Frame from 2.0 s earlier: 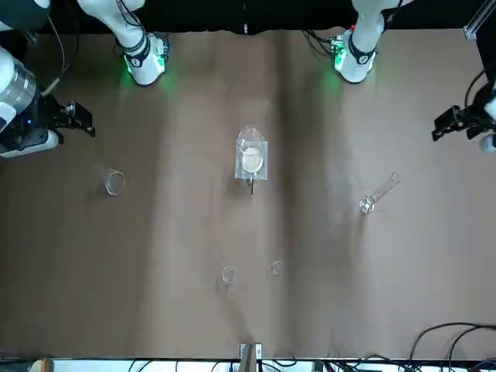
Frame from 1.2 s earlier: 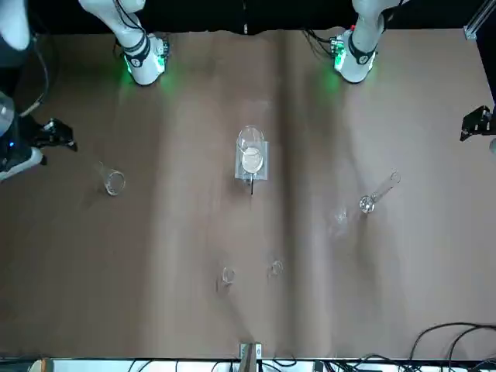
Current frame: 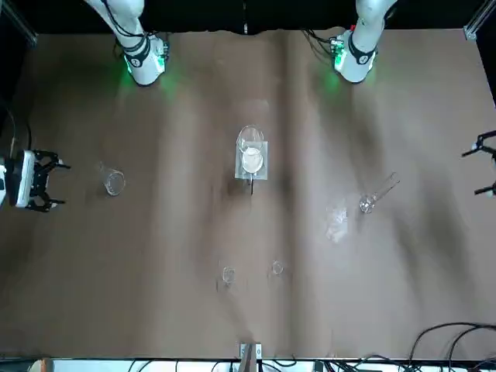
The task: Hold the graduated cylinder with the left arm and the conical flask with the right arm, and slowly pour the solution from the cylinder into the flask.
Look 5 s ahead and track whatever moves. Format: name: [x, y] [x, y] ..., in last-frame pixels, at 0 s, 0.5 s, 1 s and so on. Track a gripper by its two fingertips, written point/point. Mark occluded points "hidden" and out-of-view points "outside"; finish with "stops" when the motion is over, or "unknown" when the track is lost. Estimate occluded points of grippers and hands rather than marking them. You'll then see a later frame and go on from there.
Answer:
left gripper: [71, 167]/[65, 202] [79, 160]/[79, 191] [86, 158]/[87, 185] [94, 158]/[94, 183] [99, 156]/[99, 180] [102, 156]/[102, 179] [104, 159]/[104, 176] [105, 160]/[105, 175] stops
right gripper: [462, 155]/[474, 193] [430, 180]/[441, 214] [407, 183]/[413, 216] [389, 184]/[393, 215] [387, 182]/[387, 213] [382, 177]/[382, 207] [379, 180]/[378, 202] [378, 183]/[377, 197] [381, 184]/[381, 196] [386, 182]/[385, 195] [375, 176]/[374, 190]

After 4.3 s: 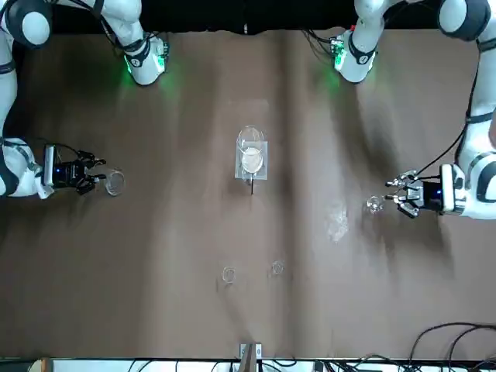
glass graduated cylinder: [387, 193] [389, 187] [359, 184] [331, 176] [308, 164] [300, 156] [293, 150] stops
glass conical flask: [112, 179] [111, 180] [110, 180] [109, 181] [108, 182] [101, 184] [90, 182] [89, 175] [92, 164] [98, 159] [108, 155]
left gripper: [106, 162]/[106, 177] [107, 163]/[106, 178] [105, 164]/[104, 179] [104, 165]/[103, 180] [102, 167]/[102, 180] [95, 167]/[95, 181] [85, 163]/[85, 178] [86, 155]/[87, 171] [93, 144]/[95, 163] [102, 140]/[104, 159] [115, 138]/[117, 157]
right gripper: [385, 184]/[384, 197] [385, 177]/[385, 191] [355, 174]/[353, 189] [327, 168]/[325, 183] [305, 157]/[303, 173] [295, 149]/[295, 164] [285, 143]/[287, 157] [284, 140]/[284, 154] [282, 141]/[283, 155] [280, 142]/[280, 155] [277, 141]/[277, 155]

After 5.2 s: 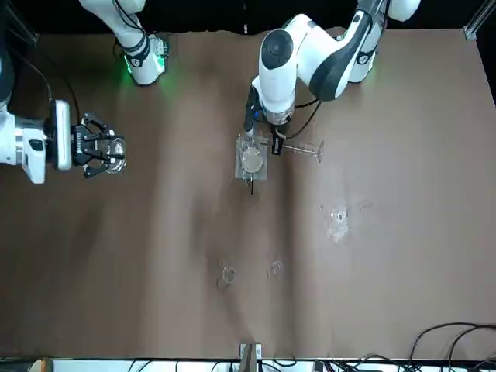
glass graduated cylinder: [290, 147] [293, 145] [296, 141] [298, 137] [298, 135] [300, 134] [306, 144] [337, 163] [370, 174] [381, 181] [380, 185]
glass conical flask: [115, 154] [129, 153] [142, 149] [162, 136] [180, 123] [190, 115] [198, 111] [206, 113] [214, 115] [217, 119] [220, 119]
left gripper: [123, 137]/[125, 157] [141, 138]/[143, 157] [158, 135]/[158, 153] [178, 123]/[178, 143] [198, 116]/[198, 135] [210, 109]/[208, 127] [220, 102]/[217, 120] [231, 105]/[227, 123] [240, 110]/[236, 127] [242, 113]/[237, 131] [243, 112]/[239, 130]
right gripper: [277, 139]/[276, 153] [278, 138]/[277, 152] [280, 134]/[280, 148] [281, 131]/[280, 145] [282, 128]/[282, 143] [284, 128]/[284, 143] [295, 138]/[297, 154] [330, 155]/[330, 172] [366, 165]/[364, 182] [378, 170]/[377, 185] [377, 175]/[376, 188]

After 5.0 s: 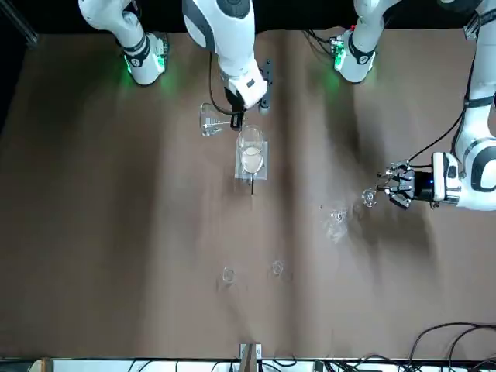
glass conical flask: [220, 119] [222, 124] [223, 128] [225, 128] [224, 127] [225, 129] [225, 130] [225, 132] [219, 137] [199, 147] [179, 156]
left gripper: [243, 112]/[239, 130] [244, 117]/[241, 135] [245, 120]/[241, 139] [245, 121]/[241, 139] [244, 121]/[240, 139] [244, 122]/[240, 141] [244, 124]/[240, 142] [244, 125]/[241, 144] [240, 130]/[237, 148] [222, 140]/[219, 157] [205, 149]/[201, 167]
right gripper: [377, 175]/[376, 188] [372, 177]/[371, 189] [371, 178]/[370, 189] [370, 177]/[370, 191] [381, 170]/[381, 196] [413, 156]/[415, 188] [434, 134]/[439, 173] [421, 131]/[431, 169] [412, 139]/[427, 168] [412, 138]/[420, 156] [412, 137]/[413, 144]

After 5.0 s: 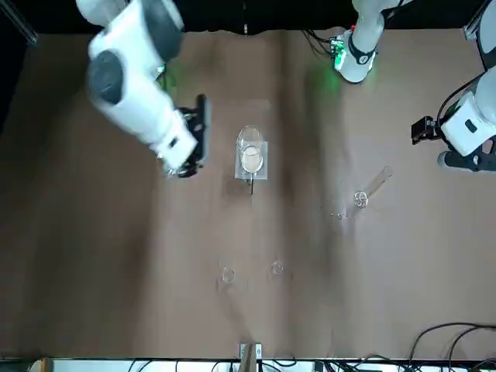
glass conical flask: [179, 156] [133, 181] [109, 193] [111, 190] [118, 185] stops
left gripper: [205, 149]/[201, 167] [148, 171]/[148, 189] [118, 177]/[119, 195] [111, 174]/[113, 187] [113, 170]/[115, 183] [114, 169]/[115, 183] [112, 165]/[113, 185] [98, 163]/[99, 194] [73, 167]/[74, 203] [80, 164]/[74, 203] [96, 158]/[75, 186]
right gripper: [412, 137]/[413, 144] [418, 136]/[419, 143] [418, 138]/[419, 145] [421, 125]/[423, 132] [417, 123]/[418, 130] [420, 125]/[421, 132] [430, 127]/[432, 134] [432, 124]/[433, 131] [432, 119]/[433, 126] [431, 119]/[432, 126] [426, 119]/[427, 126]

